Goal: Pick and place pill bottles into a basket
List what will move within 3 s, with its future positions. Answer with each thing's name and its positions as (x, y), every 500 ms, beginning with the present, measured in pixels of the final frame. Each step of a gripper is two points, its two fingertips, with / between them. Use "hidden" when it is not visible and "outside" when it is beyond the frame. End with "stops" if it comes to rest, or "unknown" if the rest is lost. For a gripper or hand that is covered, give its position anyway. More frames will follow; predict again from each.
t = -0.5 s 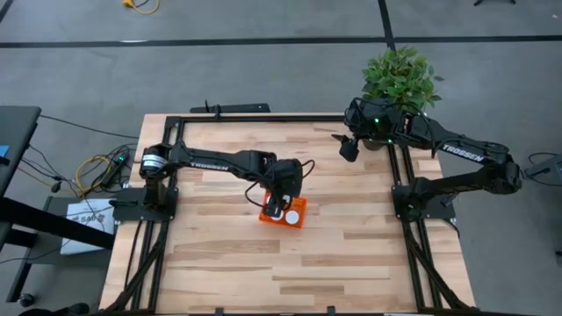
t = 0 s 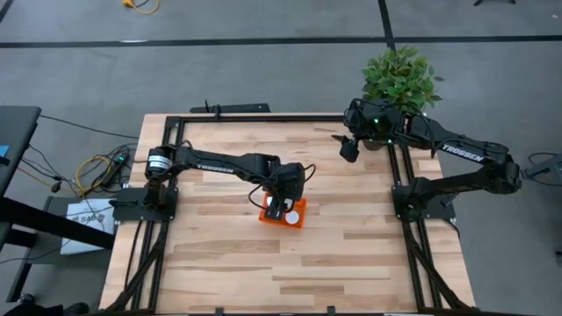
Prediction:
robot's left gripper: (290, 198)/(287, 209) (290, 196)/(287, 210) (287, 177)/(284, 193) (259, 149)/(260, 167) (232, 159)/(231, 173) (222, 160)/(221, 172) (216, 161)/(215, 172)
robot's right gripper: (332, 135)/(339, 120) (332, 135)/(339, 121) (334, 138)/(341, 123) (326, 143)/(331, 129) (324, 152)/(327, 135) (336, 162)/(338, 146) (351, 163)/(350, 145)

